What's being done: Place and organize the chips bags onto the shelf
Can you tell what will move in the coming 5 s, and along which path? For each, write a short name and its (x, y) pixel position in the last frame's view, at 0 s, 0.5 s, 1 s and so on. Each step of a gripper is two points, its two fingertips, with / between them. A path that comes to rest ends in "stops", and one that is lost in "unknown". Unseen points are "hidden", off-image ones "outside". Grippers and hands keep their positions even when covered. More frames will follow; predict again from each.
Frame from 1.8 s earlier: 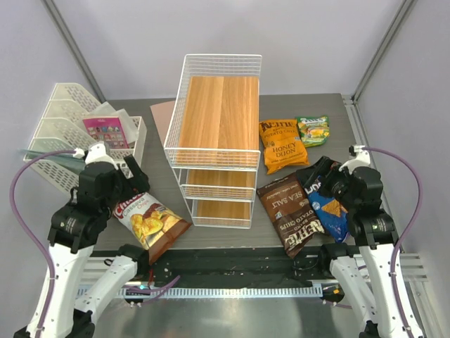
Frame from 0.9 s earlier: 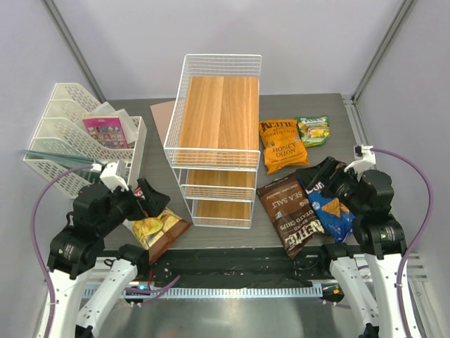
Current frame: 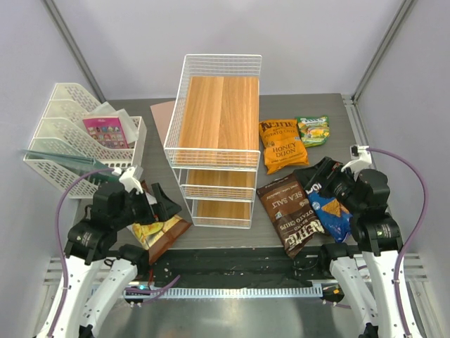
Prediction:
white wire shelf with wooden tiers: (217, 138) (217, 138) (219, 137) (219, 133) (219, 131) (219, 129) (219, 125) stops
robot's left gripper: (160, 210)/(181, 207) (166, 208)/(186, 204) (170, 206)/(192, 204) (171, 195)/(191, 193) (166, 190)/(187, 186) (169, 185)/(185, 180) (151, 176)/(175, 169) (143, 167)/(166, 158) (161, 164)/(182, 161) (208, 174)/(232, 184) (207, 168)/(234, 179)
robot's right gripper: (295, 171)/(314, 176) (294, 172)/(313, 177) (293, 173)/(312, 178) (291, 174)/(309, 179) (289, 175)/(306, 179) (282, 179)/(297, 185) (281, 181)/(295, 186) stops

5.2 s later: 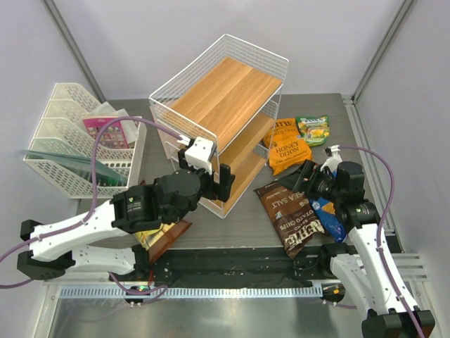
white wire shelf with wooden tiers: (220, 123) (220, 123) (217, 126) (211, 125) (211, 120) (212, 117) stops
robot's left gripper: (209, 165)/(234, 175) (225, 165)/(230, 167) (206, 169)/(206, 169) (180, 162)/(180, 162) (178, 144)/(178, 144) (171, 146)/(189, 146) (167, 156)/(186, 157) (161, 159)/(180, 160) (160, 161)/(179, 163) (160, 160)/(183, 161) (159, 158)/(182, 159)
robot's right gripper: (279, 181)/(293, 186) (279, 181)/(293, 186) (279, 180)/(294, 186) (280, 179)/(295, 185) (282, 180)/(298, 185) (278, 174)/(296, 177) (263, 172)/(285, 172) (257, 159)/(276, 158) (264, 161)/(264, 161) (268, 168)/(270, 168) (255, 174)/(270, 171)

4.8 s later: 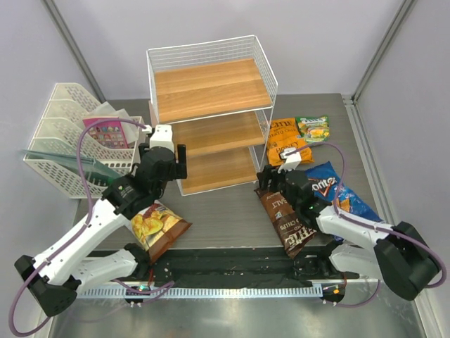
white wire shelf with wooden tiers: (213, 115) (213, 114) (213, 116) (216, 115) (214, 116) (218, 116) (227, 115) (232, 115) (232, 115) (231, 114) (228, 114)
robot's left gripper: (159, 159)/(182, 160) (162, 159)/(184, 160) (160, 159)/(184, 160) (162, 158)/(188, 159) (159, 158)/(187, 159) (141, 166)/(169, 161) (129, 175)/(158, 170) (149, 180)/(176, 177) (175, 178)/(201, 180) (177, 170)/(203, 169) (160, 166)/(186, 161)
robot's right gripper: (258, 173)/(274, 170) (248, 165)/(264, 161) (255, 161)/(256, 161) (259, 166)/(259, 166) (253, 166)/(263, 164) (266, 162)/(284, 162) (282, 157)/(300, 161) (270, 166)/(287, 168) (270, 167)/(287, 167) (275, 168)/(292, 167) (277, 167)/(296, 166)

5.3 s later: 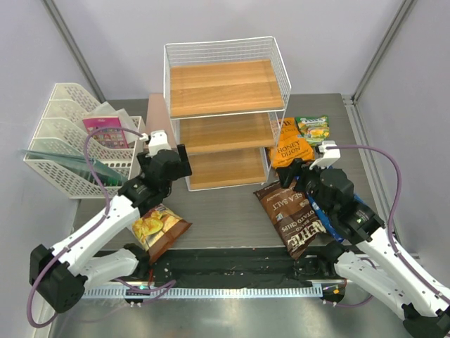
orange Honey Dijon chips bag: (289, 145) (289, 145) (289, 145) (288, 145) (289, 147) (300, 159) (306, 172) (298, 171) (295, 167) (299, 164) (305, 172)
robot's left gripper: (158, 166)/(184, 160) (149, 172)/(175, 164) (147, 180)/(173, 174) (151, 182)/(176, 178) (153, 182)/(178, 178) (154, 182)/(179, 179) (184, 189)/(207, 194) (221, 200)/(243, 212) (222, 194)/(244, 205) (214, 195)/(237, 205) (211, 199)/(234, 207)
robot's right gripper: (279, 168)/(297, 167) (294, 162)/(316, 166) (310, 149)/(329, 160) (296, 146)/(315, 155) (304, 158)/(304, 158) (317, 141)/(317, 141) (321, 163)/(327, 166) (318, 177)/(334, 188) (306, 172)/(324, 184) (311, 164)/(311, 164) (321, 143)/(321, 143)

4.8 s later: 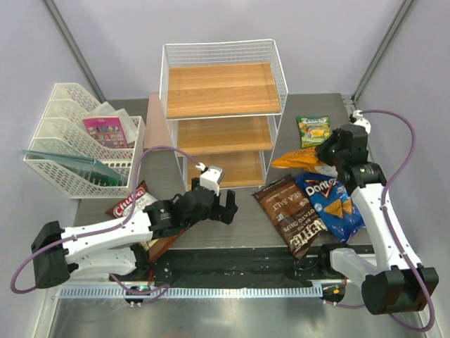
orange Honey Dijon chips bag: (305, 161) (304, 187) (291, 216) (283, 220) (280, 224) (280, 228) (281, 234) (281, 234) (282, 233) (264, 222) (244, 215)
robot's left gripper: (214, 198)/(237, 207) (205, 198)/(228, 204) (216, 207)/(237, 212) (228, 215)/(246, 217) (237, 223)/(254, 224) (235, 221)/(251, 218) (254, 237)/(271, 233) (260, 235)/(274, 228) (268, 231)/(272, 228) (263, 224)/(263, 224) (231, 213)/(231, 213)
robot's right gripper: (318, 149)/(318, 149) (319, 166)/(319, 166) (304, 199)/(304, 199) (292, 204)/(292, 204) (293, 210)/(293, 210) (293, 217)/(293, 217) (293, 219)/(293, 219) (293, 220)/(293, 220) (292, 221)/(292, 221) (290, 219)/(293, 220) (283, 215)/(292, 219)

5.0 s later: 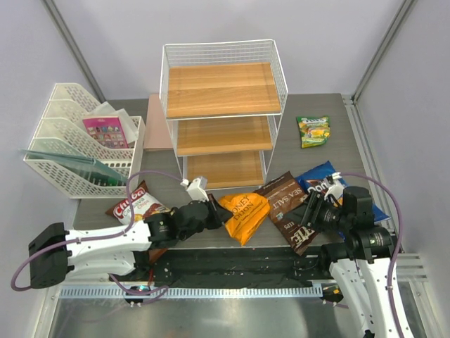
orange Honey Dijon chips bag: (244, 215) (248, 208) (249, 202) (244, 202) (240, 206) (242, 204) (239, 196) (227, 198) (227, 196) (228, 197) (227, 190)
robot's left gripper: (232, 212)/(232, 212) (232, 212)/(232, 212) (240, 199)/(240, 199) (239, 198)/(239, 198) (239, 205)/(239, 205) (227, 205)/(241, 204) (201, 205)/(218, 202) (183, 204)/(201, 200) (178, 207)/(196, 202) (177, 207)/(194, 203) (173, 209)/(190, 204)
robot's right gripper: (284, 215)/(292, 219) (278, 209)/(287, 214) (260, 210)/(271, 214) (247, 202)/(259, 206) (238, 200)/(249, 202) (244, 203)/(244, 203) (242, 193)/(242, 193) (226, 194)/(226, 194) (229, 189)/(229, 189) (226, 185)/(226, 185) (226, 181)/(226, 181)

